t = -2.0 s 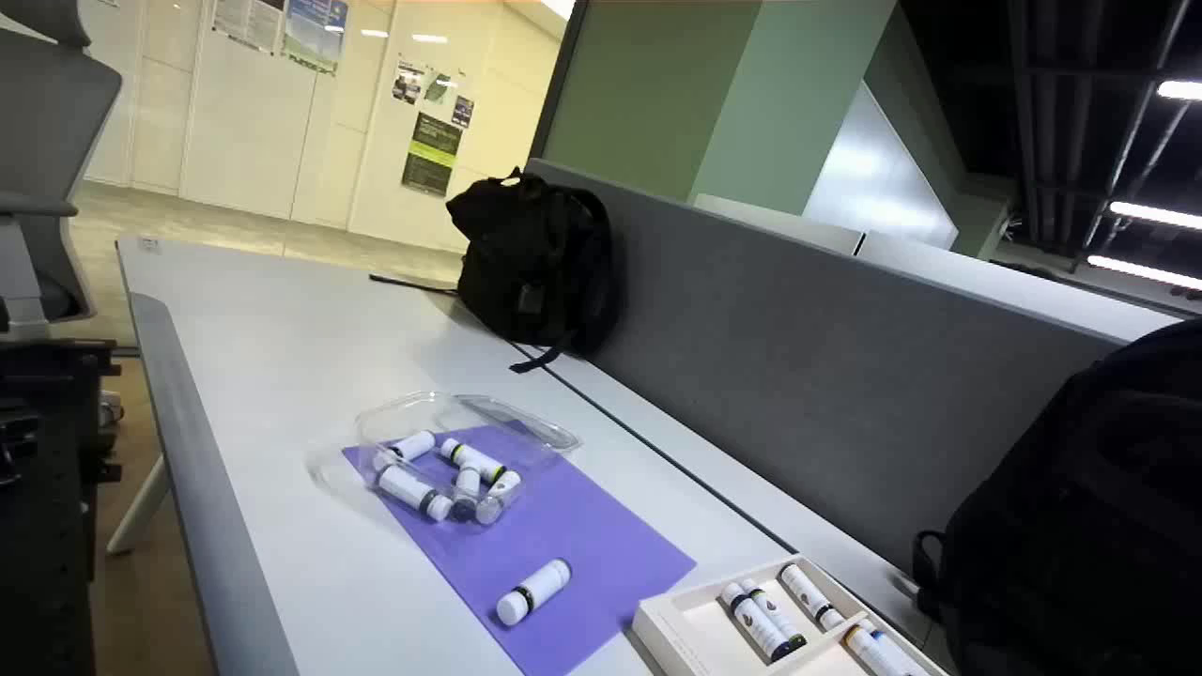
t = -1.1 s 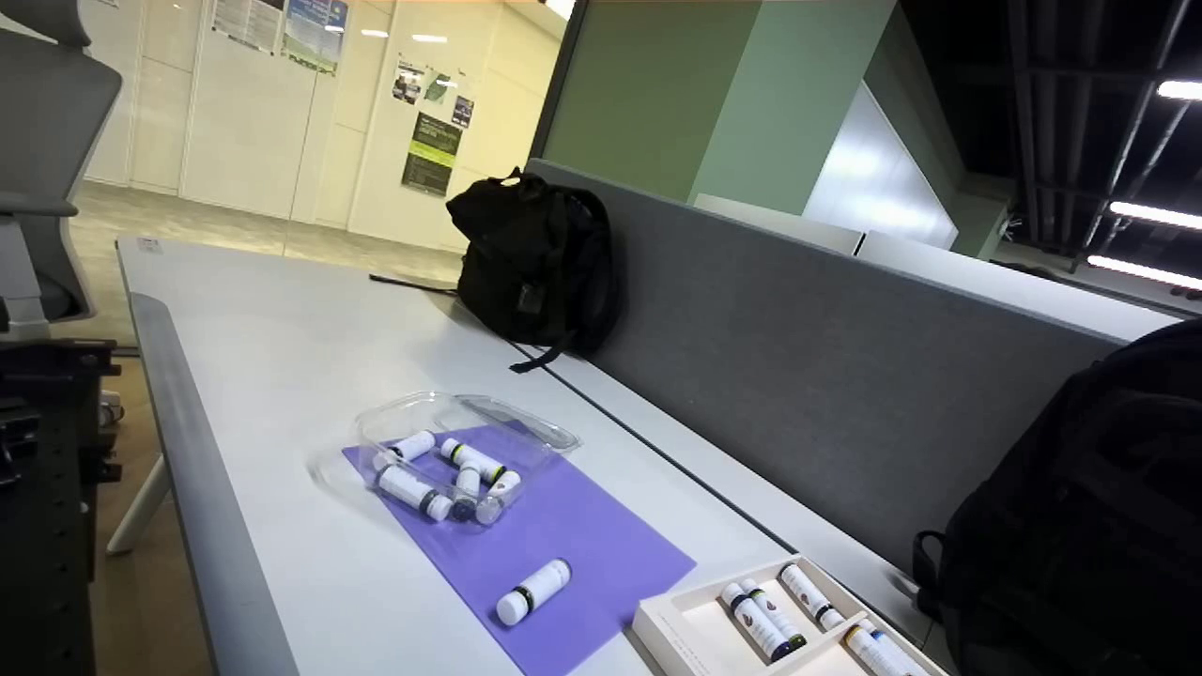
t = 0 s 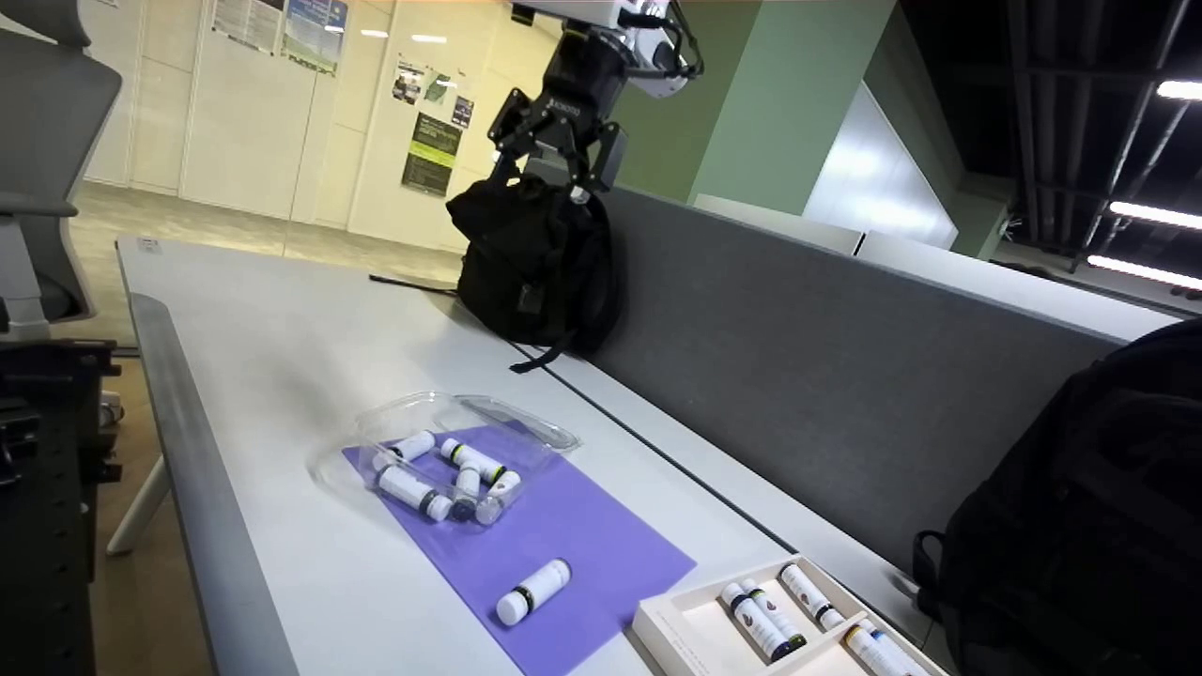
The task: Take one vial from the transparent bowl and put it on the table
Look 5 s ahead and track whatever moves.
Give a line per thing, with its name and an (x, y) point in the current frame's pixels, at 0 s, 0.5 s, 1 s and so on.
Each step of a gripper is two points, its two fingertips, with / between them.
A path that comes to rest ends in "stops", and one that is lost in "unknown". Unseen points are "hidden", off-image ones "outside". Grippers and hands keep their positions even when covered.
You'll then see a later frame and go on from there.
gripper: (558, 221)/(498, 192) (553, 240)/(494, 207) (505, 366)/(453, 317) (465, 428)/(415, 376) (462, 449)/(411, 398) (464, 457)/(408, 410) (467, 456)/(409, 412) (464, 445)/(406, 406) (464, 444)/(407, 408) stops

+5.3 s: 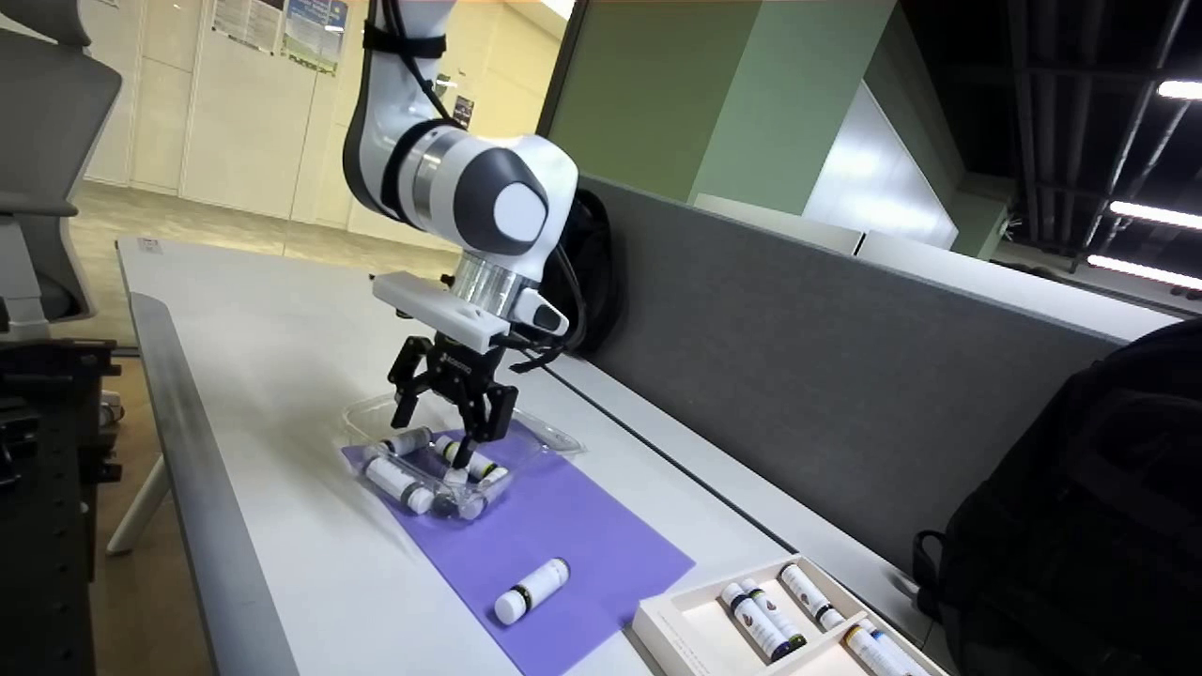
white vial with dark band: (398, 445) (395, 446) (386, 454) (377, 458) (374, 453) (376, 453) (376, 453) (376, 453) (382, 451) (390, 447) (420, 429)
white vial with black and yellow band: (532, 590) (533, 591) (541, 597) (552, 605) (565, 616) (575, 624) stops
gripper: (458, 464)/(402, 428) (462, 467)/(403, 432) (468, 480)/(400, 450) (466, 476)/(396, 448) (413, 459)/(372, 420) (427, 464)/(409, 425) (410, 467)/(408, 432) (404, 476)/(405, 441) (409, 474)/(409, 449) (412, 464)/(412, 452) (432, 450)/(429, 436)

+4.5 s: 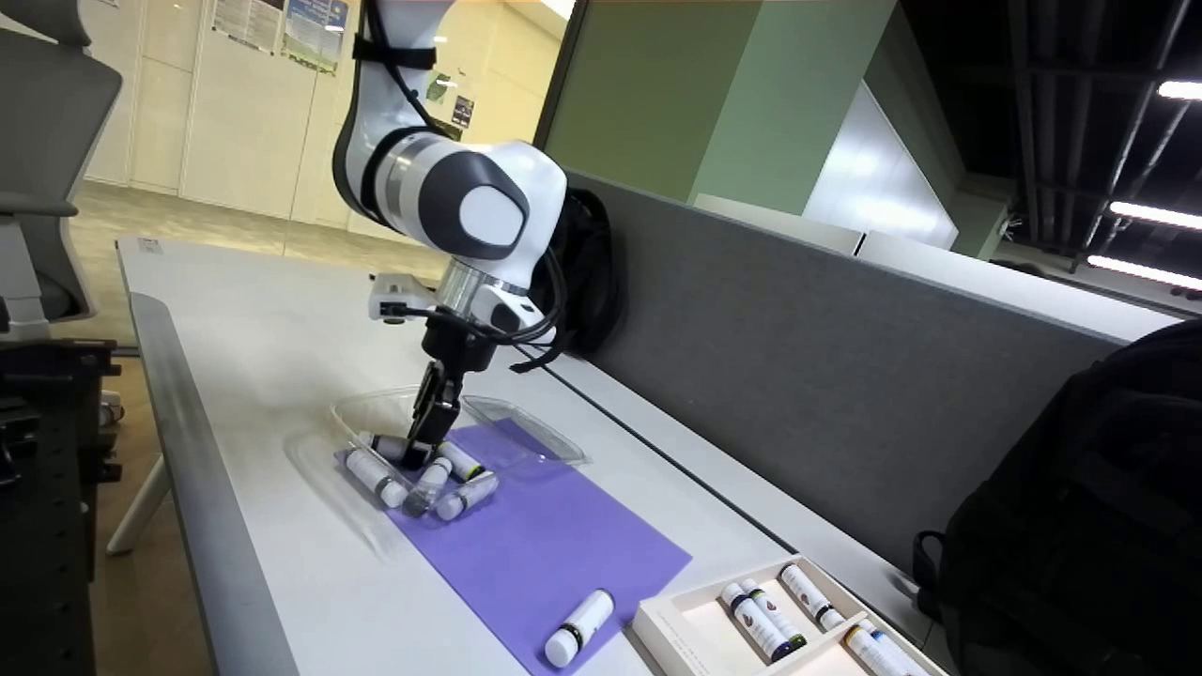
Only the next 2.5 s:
white vial with dark band: (391, 447) (422, 428) (532, 475) (571, 528) (550, 554) (550, 554)
gripper: (413, 464)/(412, 453) (439, 449)/(436, 435) (570, 495)/(551, 480) (595, 529)/(572, 519) (572, 554)/(549, 543) (603, 522)/(546, 491)

